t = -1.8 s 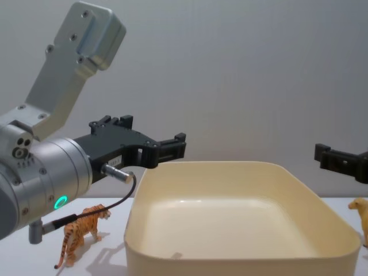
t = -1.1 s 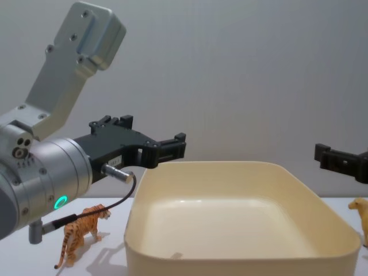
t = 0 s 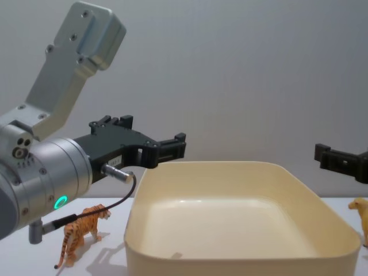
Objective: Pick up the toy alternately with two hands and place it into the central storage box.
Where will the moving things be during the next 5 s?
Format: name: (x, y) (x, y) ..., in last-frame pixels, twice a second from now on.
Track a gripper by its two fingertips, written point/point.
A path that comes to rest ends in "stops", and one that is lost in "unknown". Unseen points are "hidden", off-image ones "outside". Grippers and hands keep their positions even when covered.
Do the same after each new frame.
right gripper: (319, 152)/(367, 142) (329, 152)/(367, 142) outside outside outside outside outside outside outside outside outside

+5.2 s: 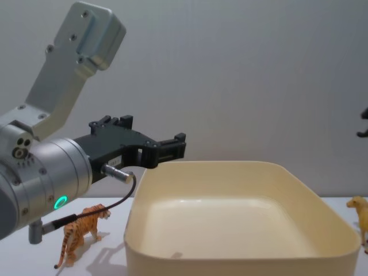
black bear toy: (367, 124) (343, 122) (280, 122) (267, 214) (265, 233) stops
right gripper: outside (330, 136)/(349, 132) (266, 135)/(283, 132) (227, 131)/(260, 129) outside outside outside outside outside (352, 222)/(367, 212) (344, 224)/(367, 215)

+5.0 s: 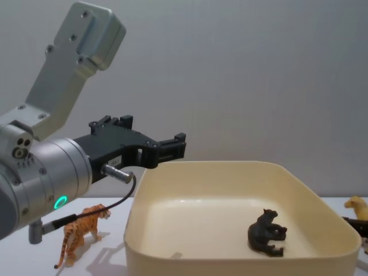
yellow calf toy: (362, 219) (352, 220) (348, 205) (339, 156) (303, 113) (251, 200) (227, 215) stops
left gripper: (181, 141)/(127, 122) (181, 141)/(127, 122) (181, 141)/(127, 122) (181, 141)/(127, 122) (181, 141)/(127, 122) (181, 141)/(127, 122) (181, 141)/(127, 122) (181, 141)/(127, 122) (181, 141)/(127, 122) (179, 141)/(125, 123) (166, 150)/(113, 135)
right gripper: (344, 224)/(367, 215) (342, 222)/(358, 217) (340, 208)/(356, 203) (327, 155)/(344, 150) (292, 112)/(308, 108) (244, 118)/(265, 110) (226, 124)/(257, 113) (256, 120)/(289, 109) (284, 122)/(320, 113) (299, 124)/(336, 116) (303, 124)/(341, 116)

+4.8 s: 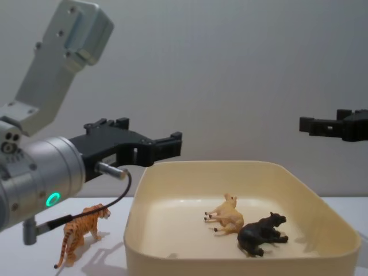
orange striped tiger toy: (82, 231) (82, 231) (82, 231) (82, 231) (82, 231) (82, 231) (82, 231) (83, 218) (84, 177) (99, 119) (128, 89)
left gripper: (178, 140)/(124, 124) (149, 166)/(97, 151) (121, 193)/(70, 178) (102, 214)/(52, 200) (100, 224)/(52, 213) (102, 225)/(59, 217) (92, 225)/(72, 220) (92, 213)/(77, 208) (92, 172)/(77, 168) (105, 115)/(90, 112) (133, 83)/(120, 83)

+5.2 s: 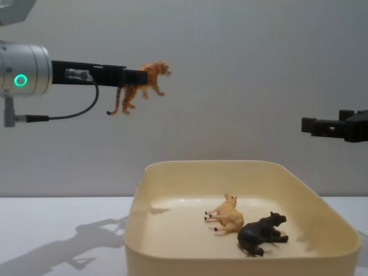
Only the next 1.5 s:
yellow calf toy: (227, 215) (227, 215) (232, 214) (237, 214)
orange striped tiger toy: (141, 83) (171, 96) (215, 235) (213, 240)
left gripper: (145, 78)/(134, 78) (177, 89)/(165, 88) (204, 114)/(188, 111) (208, 114)/(193, 111)

